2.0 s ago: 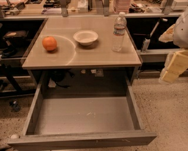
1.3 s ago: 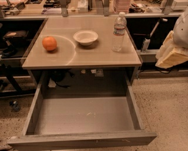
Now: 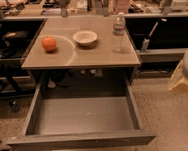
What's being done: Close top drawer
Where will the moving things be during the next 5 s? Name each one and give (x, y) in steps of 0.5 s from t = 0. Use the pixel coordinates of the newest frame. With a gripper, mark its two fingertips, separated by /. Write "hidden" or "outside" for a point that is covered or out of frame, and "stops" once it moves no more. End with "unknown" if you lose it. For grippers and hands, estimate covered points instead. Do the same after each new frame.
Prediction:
gray wooden drawer: (84, 109) (84, 109) (84, 109) (84, 109) (84, 109) (84, 109) (84, 109) (84, 108) (84, 105) stops
robot gripper with yellow fingers: (170, 90)/(169, 84) (166, 118)/(167, 112) (165, 124)/(166, 118) (156, 134)/(156, 130) (147, 144)/(146, 143) (138, 150)/(138, 150) (131, 150)/(132, 150) (123, 150)/(124, 146) (122, 150)/(123, 144) (121, 150)/(123, 143) (120, 150)/(124, 140)

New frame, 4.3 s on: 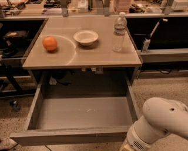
gray wooden drawer: (84, 105) (84, 105) (84, 102) (84, 100) stops
robot gripper with yellow fingers: (122, 150)/(123, 144) (120, 150)/(124, 141) (119, 150)/(126, 135) (118, 150)/(128, 132) (120, 150)/(125, 139) (121, 149)/(122, 142) (118, 143)/(120, 137) (116, 139)/(118, 134) (116, 138)/(117, 133) (115, 141)/(117, 132) (114, 148)/(118, 128)

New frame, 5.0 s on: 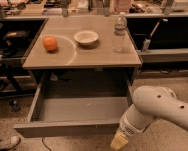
gray wooden drawer: (84, 99) (84, 93) (84, 93) (84, 93) (84, 93) (84, 92) (84, 91) (84, 90) (84, 90) (84, 84) (84, 84)
robot gripper with yellow fingers: (114, 148)/(118, 128) (113, 150)/(120, 119) (112, 150)/(120, 121) (115, 142)/(118, 130) (115, 134)/(116, 129) (111, 126)/(112, 122) (110, 123)/(111, 119) (108, 127)/(111, 117) (107, 132)/(112, 115) (105, 138)/(113, 106) (105, 135)/(112, 109)

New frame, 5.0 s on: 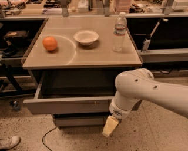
gray wooden drawer: (84, 84) (84, 84) (84, 84) (84, 84) (84, 83) (84, 82) (84, 79) (84, 79) (84, 79) (84, 78) (84, 76)
robot gripper with yellow fingers: (105, 135)/(112, 109) (108, 128)/(111, 115) (110, 122)/(111, 117) (106, 113)/(108, 109) (106, 109)/(107, 105) (105, 106)/(106, 102) (103, 102)/(104, 98) (104, 101)/(105, 98) (104, 101)/(105, 98) (103, 105)/(105, 96) (100, 111)/(106, 90)

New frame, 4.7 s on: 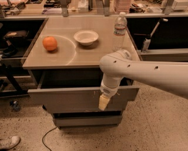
gray wooden drawer: (84, 78) (84, 75) (84, 73) stops
robot gripper with yellow fingers: (101, 109)/(106, 94) (99, 113)/(107, 88) (100, 110)/(107, 88) (102, 106)/(106, 93) (104, 101)/(105, 97) (103, 98)/(104, 94) (102, 95)/(103, 91) (101, 93)/(102, 89) (101, 92)/(102, 88) (101, 92)/(102, 88) (99, 97)/(103, 85)

